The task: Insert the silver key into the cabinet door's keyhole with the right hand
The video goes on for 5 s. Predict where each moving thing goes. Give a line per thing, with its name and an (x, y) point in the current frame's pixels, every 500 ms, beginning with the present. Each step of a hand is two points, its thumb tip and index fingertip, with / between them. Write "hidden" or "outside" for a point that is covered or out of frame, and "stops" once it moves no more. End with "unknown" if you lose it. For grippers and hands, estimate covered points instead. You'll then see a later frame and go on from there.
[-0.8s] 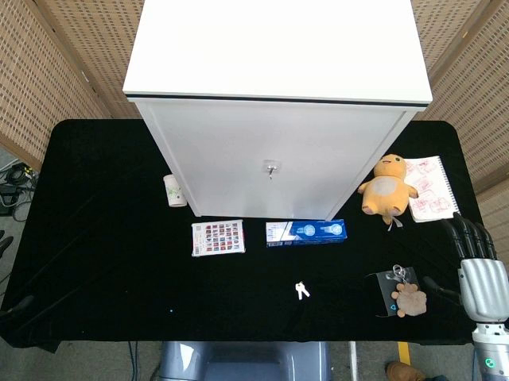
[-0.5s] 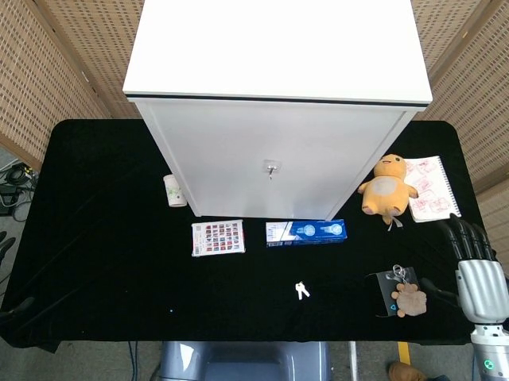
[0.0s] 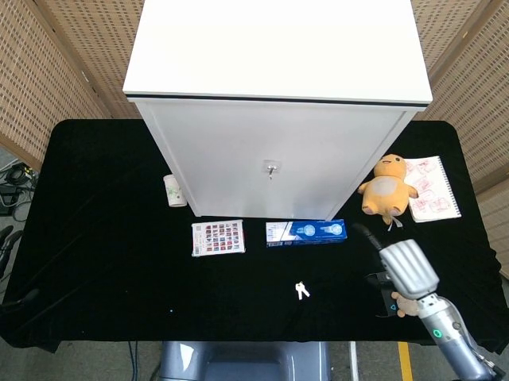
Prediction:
silver keys: (301, 291) (301, 291) (301, 291) (301, 291) (301, 291) (300, 291) (300, 291) (300, 291) (296, 285) (295, 262) (293, 227)
left robot hand: (37, 291)/(21, 232) (39, 290)/(23, 231) (41, 290)/(24, 231) (41, 290)/(26, 231) (41, 290)/(26, 231) (41, 290)/(26, 231) (41, 290)/(26, 231) (41, 291)/(27, 232) (44, 292)/(30, 232) stops
right robot hand: (367, 278)/(354, 225) (327, 284)/(316, 255) (307, 290)/(298, 274) (303, 292)/(296, 281) (302, 292)/(296, 283) (302, 291)/(297, 283) (302, 289)/(297, 283) (302, 289)/(296, 283) (298, 286)/(292, 278) (295, 260)/(289, 251) (293, 224)/(286, 215)

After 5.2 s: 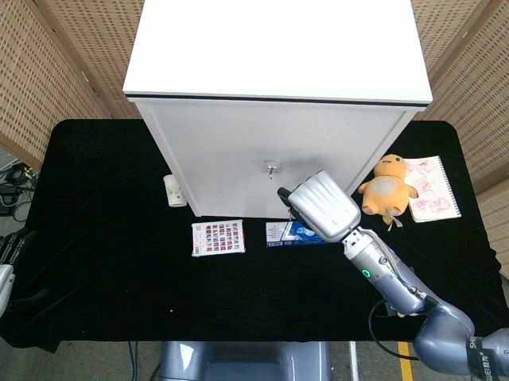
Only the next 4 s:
silver keys: (291, 214) (286, 196) hidden hidden hidden hidden (269, 187) stops
right robot hand: (292, 210)/(285, 202) (285, 191)/(277, 182) (276, 187)/(268, 178) (271, 185)/(263, 177) (268, 183)/(261, 175) (267, 181)/(259, 173) (270, 180)/(261, 169) (280, 182)/(270, 163) (333, 218)/(322, 200)

